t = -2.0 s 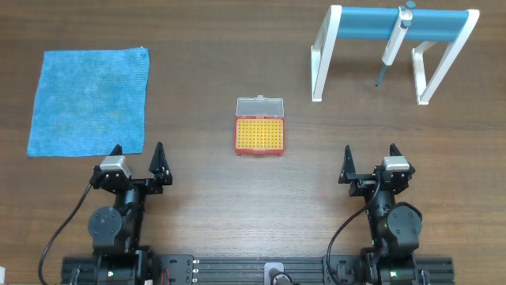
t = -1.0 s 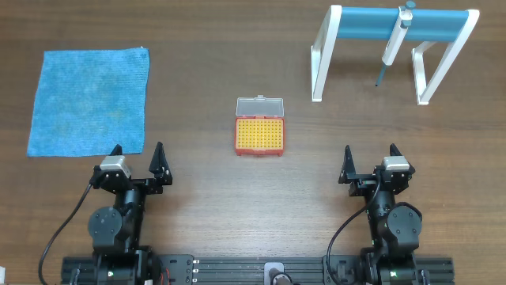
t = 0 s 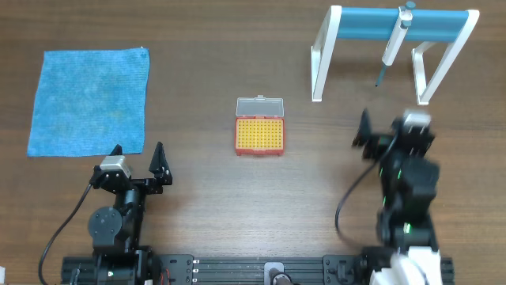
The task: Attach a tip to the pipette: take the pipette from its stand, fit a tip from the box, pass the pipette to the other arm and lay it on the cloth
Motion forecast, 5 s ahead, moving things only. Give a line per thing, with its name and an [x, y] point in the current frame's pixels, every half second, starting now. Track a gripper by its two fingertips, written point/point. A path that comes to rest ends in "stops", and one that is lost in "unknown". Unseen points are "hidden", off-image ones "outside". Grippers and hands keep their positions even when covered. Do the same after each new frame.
white and blue pipette: [396, 42] [396, 42] [396, 42] [396, 42] [396, 42] [396, 41] [396, 39] [394, 41] [330, 82] [277, 105] [270, 108]
robot's right gripper: [369, 105]/[412, 110] [372, 58]/[411, 65] [367, 48]/[405, 54] [363, 52]/[403, 51] [366, 50]/[406, 51] [386, 50]/[390, 50] [387, 47]/[391, 48] [391, 44]/[396, 44] [311, 77]/[316, 75] [265, 105]/[268, 103] [260, 112]/[263, 110]

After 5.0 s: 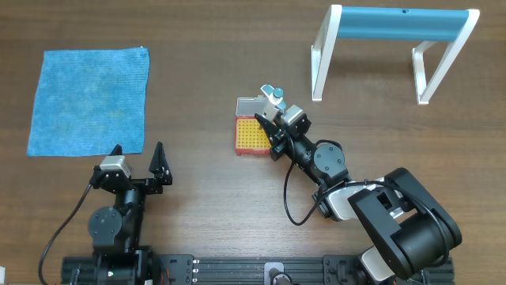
white and blue pipette: [270, 108] [267, 110] [265, 111] [265, 110] [264, 109] [265, 109] [267, 109] [265, 106] [229, 107] [225, 105] [225, 118]
yellow pipette tip: [258, 136] [258, 136] [258, 136] [258, 136] [258, 136] [257, 136] [258, 136] [257, 142] [241, 171] [225, 174] [222, 194]
robot's left gripper: [120, 142]/[158, 140] [120, 142]/[158, 140] [120, 142]/[158, 140] [120, 142]/[158, 140] [120, 142]/[158, 140] [120, 142]/[158, 140] [120, 142]/[158, 140] [120, 142]/[158, 140] [120, 142]/[158, 140] [122, 142]/[159, 140] [159, 143]/[158, 138]
robot's right gripper: [260, 112]/[263, 110] [257, 117]/[260, 114] [257, 118]/[260, 115] [256, 118]/[259, 115] [255, 117]/[258, 114] [256, 116]/[259, 113] [256, 111]/[259, 108] [258, 125]/[261, 122] [224, 125]/[227, 123] [216, 123]/[219, 121] [215, 138]/[217, 138]

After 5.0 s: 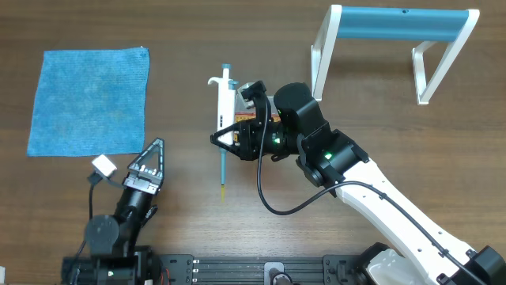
white and blue pipette: [225, 118] [217, 130] [214, 135] [215, 135] [199, 136] [159, 130] [123, 106] [86, 83] [82, 77] [87, 82] [88, 87]
yellow pipette tip: [222, 194] [224, 209] [225, 216] [226, 216] [218, 207] [205, 198] hidden hidden hidden hidden hidden
robot's left gripper: [159, 143]/[158, 138] [193, 136]/[189, 140] [225, 113]/[222, 121] [234, 107]/[234, 108] [232, 110]/[232, 108] [140, 107]/[142, 102] [70, 63]/[76, 59] [73, 66]/[80, 66] [88, 66]/[95, 66] [88, 71]/[94, 71] [85, 76]/[103, 76]
robot's right gripper: [215, 138]/[217, 138] [209, 153]/[211, 152] [206, 158]/[208, 157] [208, 154]/[210, 153] [226, 136]/[238, 129] [297, 134]/[322, 143] [318, 122]/[348, 133] stops

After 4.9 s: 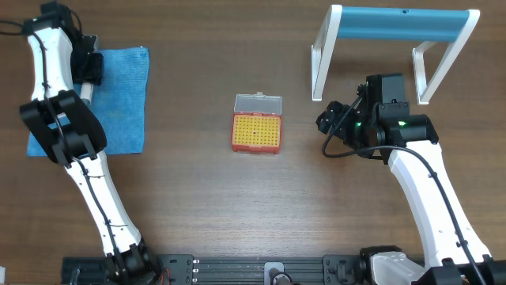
robot's left gripper: [91, 76]/[97, 76] [77, 77]/[109, 76] [59, 56]/[95, 48] [50, 82]/[107, 83] [91, 173]/[133, 164] [108, 178]/[147, 168] [110, 178]/[148, 168] [107, 130]/[150, 132] [120, 139]/[160, 141] stops
robot's right gripper: [320, 119]/[348, 136] [320, 119]/[348, 136] [338, 108]/[368, 125] [365, 85]/[413, 86] [380, 142]/[432, 140] [375, 177]/[421, 174] [374, 199]/[417, 193] stops

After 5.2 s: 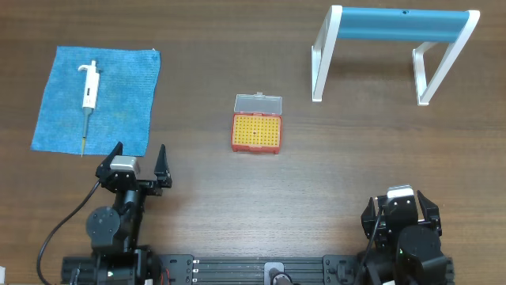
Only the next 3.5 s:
robot's right gripper: [374, 199]/[417, 194] [376, 139]/[423, 138] [344, 151]/[383, 141] stops

